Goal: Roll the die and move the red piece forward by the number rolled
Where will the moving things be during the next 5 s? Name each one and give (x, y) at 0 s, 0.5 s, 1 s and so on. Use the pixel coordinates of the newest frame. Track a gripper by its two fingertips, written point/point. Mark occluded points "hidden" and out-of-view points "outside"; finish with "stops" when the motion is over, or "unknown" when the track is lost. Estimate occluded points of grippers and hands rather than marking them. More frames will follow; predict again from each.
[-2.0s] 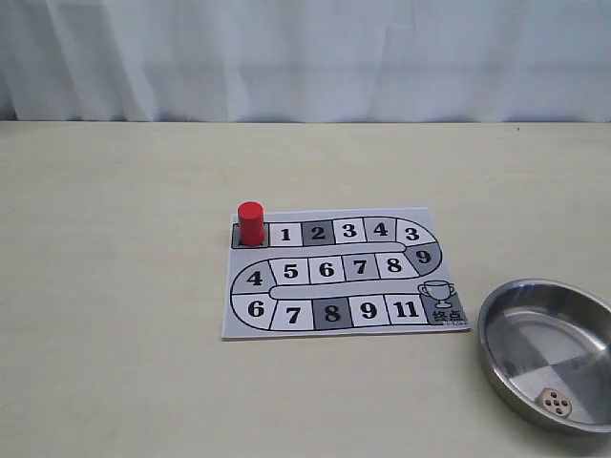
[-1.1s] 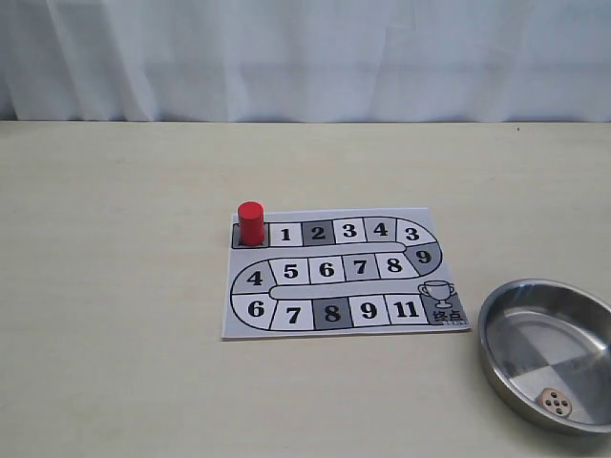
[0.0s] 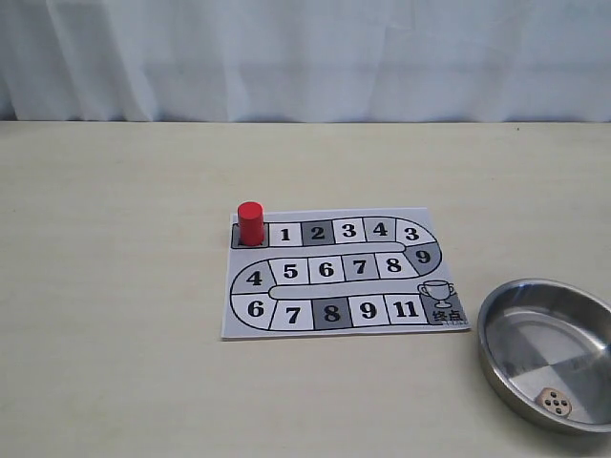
wooden die with black pips: (554, 404) (554, 404) (554, 404) (554, 404) (553, 404) (551, 404) (550, 404) (554, 406) (553, 390) (550, 350) (580, 251)
robot's right gripper: outside outside (590, 325)/outside (550, 360)/(596, 364) (538, 394)/(582, 398) (526, 394)/(569, 403) (527, 388)/(570, 396) (525, 401)/(568, 408) (526, 401)/(567, 408) (522, 350)/(563, 356) (549, 245)/(588, 244)

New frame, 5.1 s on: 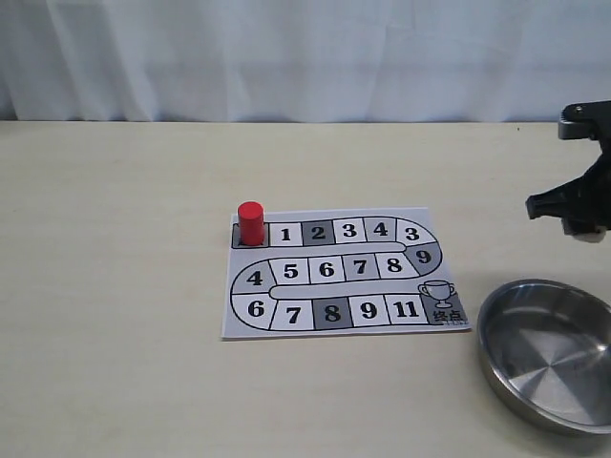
wooden die with black pips: (587, 228) (566, 202) (444, 256) (363, 305) (345, 322) (341, 340) stops
robot's right gripper: (566, 228)/(605, 224) (540, 199)/(576, 198) (451, 221)/(514, 213) (461, 215)/(526, 210) (490, 213)/(501, 212) (502, 199)/(506, 198) (414, 271)/(417, 269) (378, 345)/(380, 342) (374, 364)/(376, 361) (374, 370)/(376, 367) (374, 371)/(376, 369)

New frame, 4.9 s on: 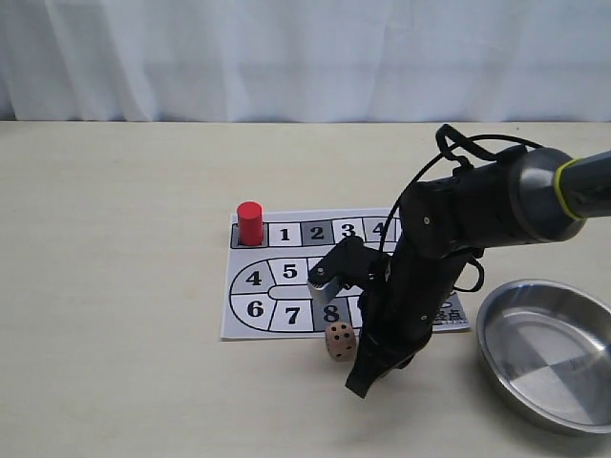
red cylindrical game piece: (251, 223) (251, 223) (251, 223) (251, 223) (251, 223) (251, 223) (251, 223) (251, 223) hidden hidden (284, 221)
robot's right gripper: (374, 371)/(376, 369) (374, 371)/(376, 369) (365, 327)/(367, 325) (296, 223)/(318, 209) (232, 210)/(280, 192) (227, 217)/(272, 201) (218, 217)/(262, 199) (218, 223)/(260, 199) (230, 235)/(257, 219) (236, 182)/(260, 170) (269, 226)/(292, 215)

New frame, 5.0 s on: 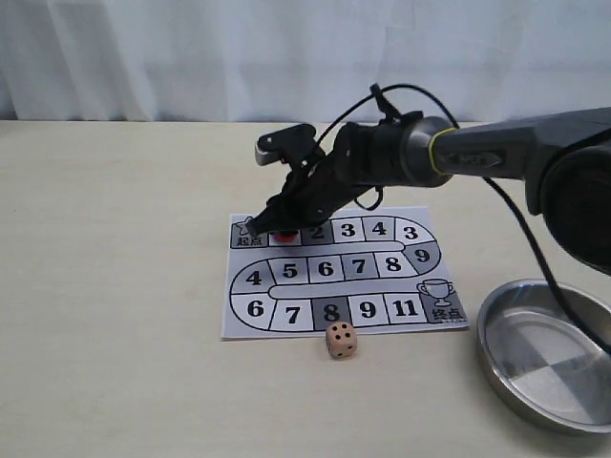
red cylindrical game piece: (284, 221) (284, 219) (309, 164) (321, 221) hidden (356, 223) (358, 185) (378, 215) (382, 220) stops
robot's right gripper: (269, 226)/(292, 215) (269, 225)/(293, 215) (290, 158)/(316, 150) (307, 233)/(330, 224) (316, 180)/(341, 173) (339, 222)/(364, 217) (339, 195)/(365, 189) (365, 223)/(390, 217) (365, 230)/(390, 225) (358, 225)/(394, 218) (358, 183)/(398, 176)

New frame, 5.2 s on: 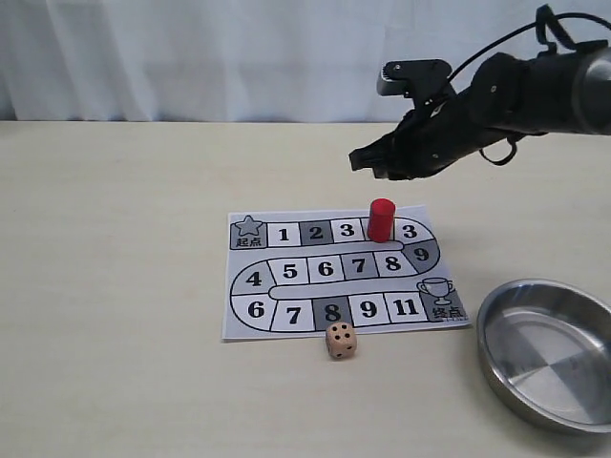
robot's right gripper: (376, 172)/(393, 169) (463, 212)/(466, 212) (550, 239)/(553, 239) (555, 237)/(558, 237) (584, 177)/(588, 177) outside outside stops

